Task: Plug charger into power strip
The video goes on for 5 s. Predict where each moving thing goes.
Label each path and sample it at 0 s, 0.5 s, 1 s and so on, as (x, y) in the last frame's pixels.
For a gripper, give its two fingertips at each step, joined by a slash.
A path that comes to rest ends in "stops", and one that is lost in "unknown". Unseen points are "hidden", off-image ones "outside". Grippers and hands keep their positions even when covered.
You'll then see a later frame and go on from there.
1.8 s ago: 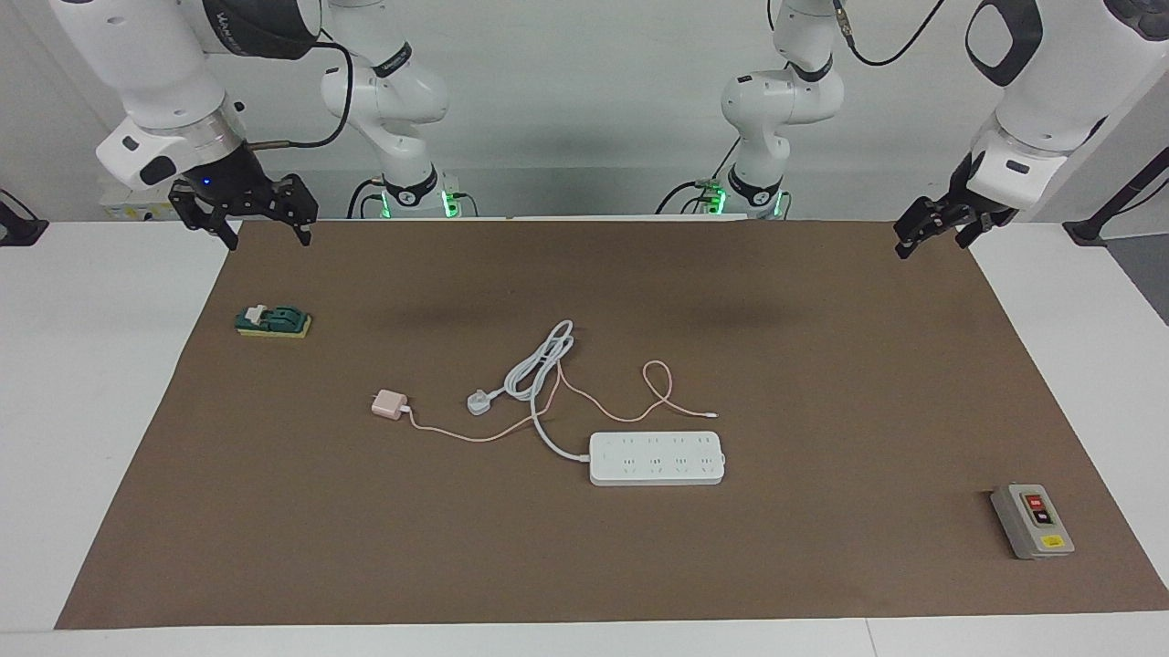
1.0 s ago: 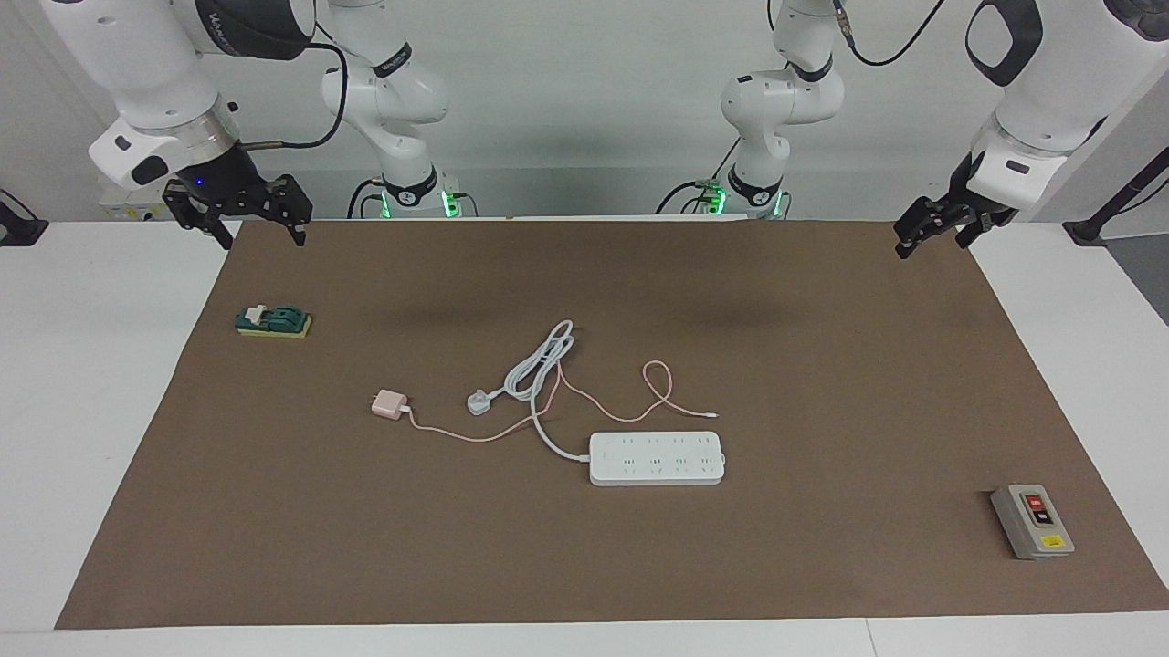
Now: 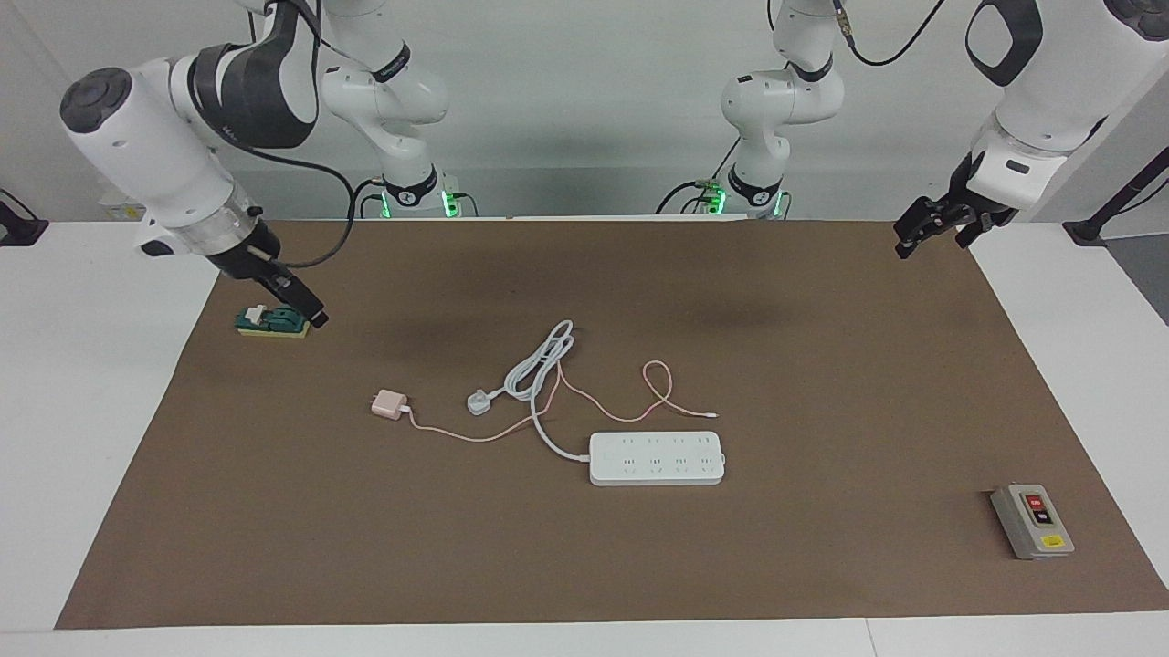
robot's left gripper: (904, 252)/(960, 242) (904, 252)/(960, 242) (904, 252)/(960, 242) (904, 252)/(960, 242) (904, 252)/(960, 242) (904, 252)/(960, 242) (904, 252)/(960, 242) (904, 252)/(960, 242) (901, 252)/(957, 242) (889, 252)/(946, 244) (874, 250)/(932, 244)
robot's right gripper: (285, 294)/(321, 321) (319, 344)/(320, 383) (342, 360)/(322, 400) (362, 365)/(344, 406) (376, 355)/(362, 396) (382, 367)/(365, 407) (391, 374)/(373, 414) (402, 379)/(386, 418) (401, 381)/(385, 420) (401, 381)/(385, 420) (408, 386)/(399, 410)

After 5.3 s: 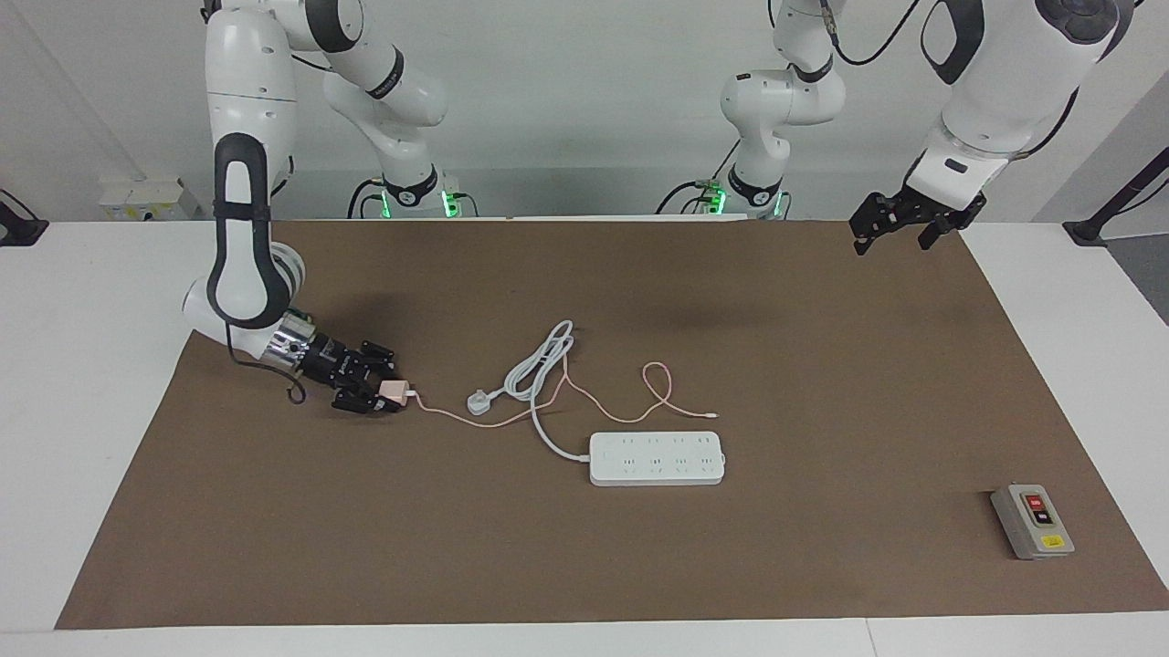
pink charger with cable: (393, 391) (393, 391) (393, 391) (401, 376) (440, 342) (512, 323) (590, 307) (651, 284) stops
robot's left gripper: (863, 249)/(922, 244) (859, 249)/(919, 243) (860, 248)/(920, 244) (860, 246)/(921, 245) (845, 232)/(892, 241) (821, 221)/(834, 241) (732, 231)/(738, 263) (706, 250)/(704, 285) (689, 263)/(684, 294) (670, 264)/(665, 298) (662, 266)/(658, 294)
robot's right gripper: (407, 388)/(400, 408) (407, 388)/(400, 408) (407, 390)/(401, 410) (409, 372)/(404, 396) (453, 335)/(450, 361) (519, 318)/(518, 345) (606, 302)/(605, 329) (654, 282)/(655, 308) stops

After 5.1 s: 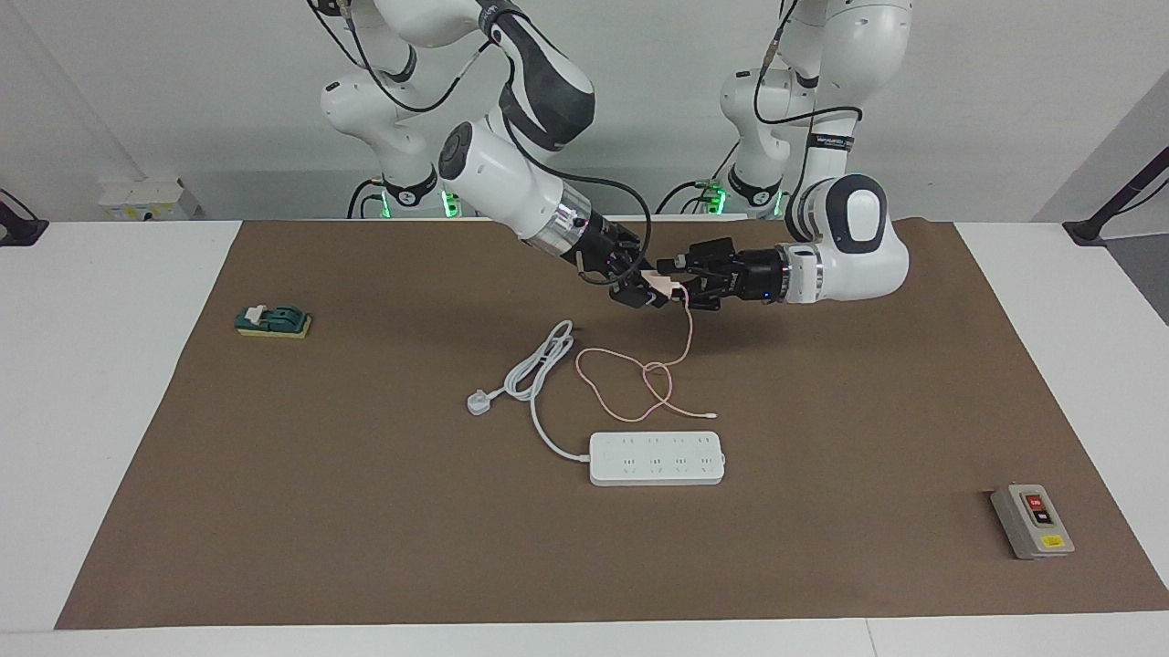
pink charger with cable: (656, 283) (656, 283) (659, 285) (729, 291) (841, 305) (849, 348) (776, 397) (731, 419) (715, 426) stops
robot's left gripper: (661, 268)/(658, 292) (659, 275)/(657, 288) (662, 274)/(660, 288) (739, 279)/(740, 295) (864, 280)/(868, 294) (862, 345)/(875, 360) (776, 393)/(787, 411) (744, 413)/(749, 430) (723, 424)/(726, 440) stops
robot's right gripper: (658, 280)/(663, 303) (658, 280)/(663, 303) (653, 275)/(659, 309) (638, 280)/(641, 322) (586, 298)/(584, 342) (520, 313)/(529, 352) (438, 321)/(463, 349) (355, 311)/(404, 320) (294, 275)/(356, 272) (279, 249)/(341, 247) (267, 254)/(331, 253)

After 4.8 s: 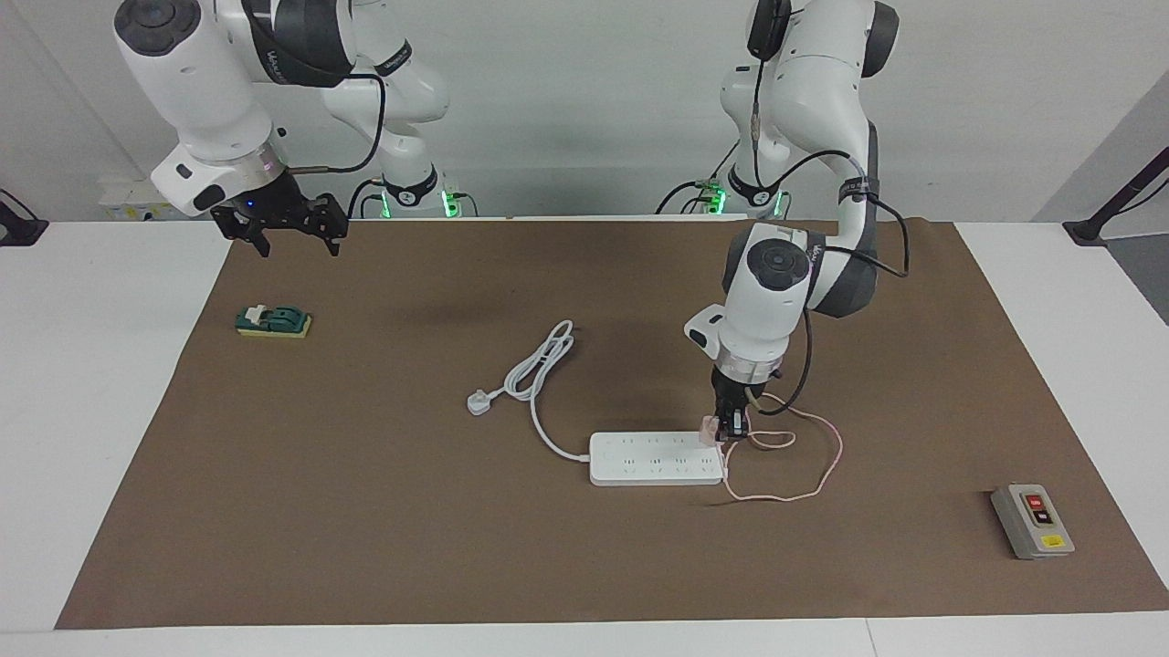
robot's left gripper: (720, 423)/(722, 439) (714, 425)/(715, 441) (711, 424)/(712, 439) (714, 425)/(715, 440) (714, 422)/(715, 438) (712, 422)/(715, 437) (712, 421)/(715, 437) (711, 424)/(714, 440) (710, 426)/(714, 442) (710, 416)/(717, 451) (728, 396)/(748, 446)

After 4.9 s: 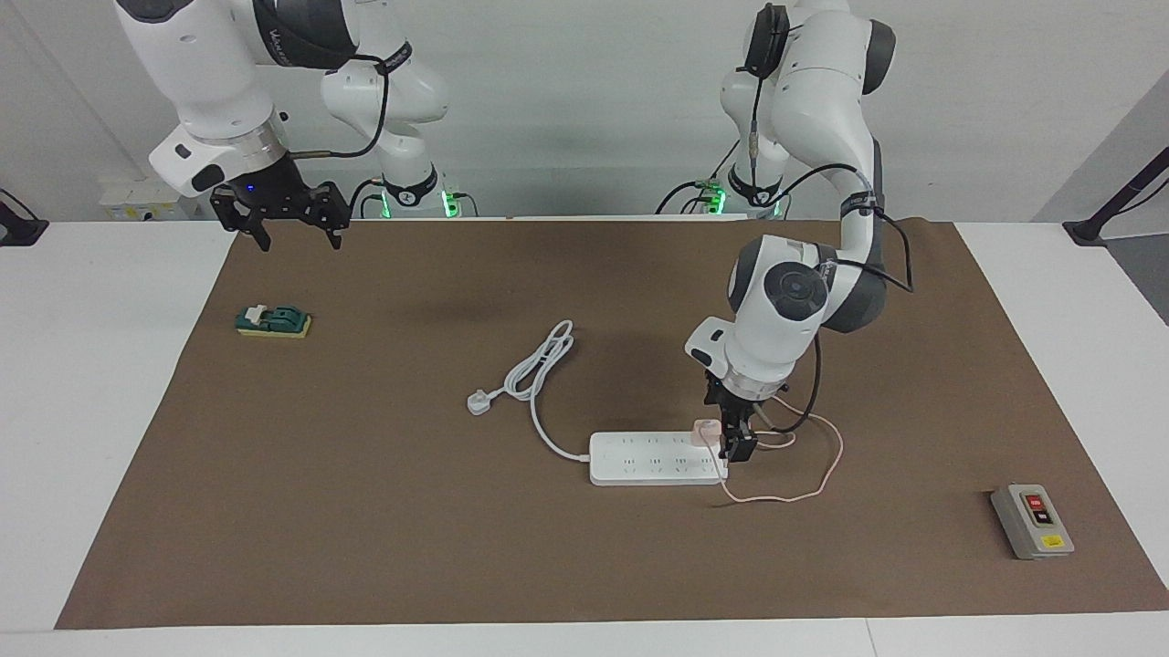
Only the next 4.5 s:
robot's left gripper: (717, 403)/(734, 452) (773, 329)/(811, 377) (830, 244)/(889, 272) (866, 248)/(924, 253) (888, 235)/(950, 235) (890, 227)/(952, 227) (892, 230)/(954, 229) (896, 231)/(959, 230) (895, 233)/(958, 232) (889, 239)/(951, 238)

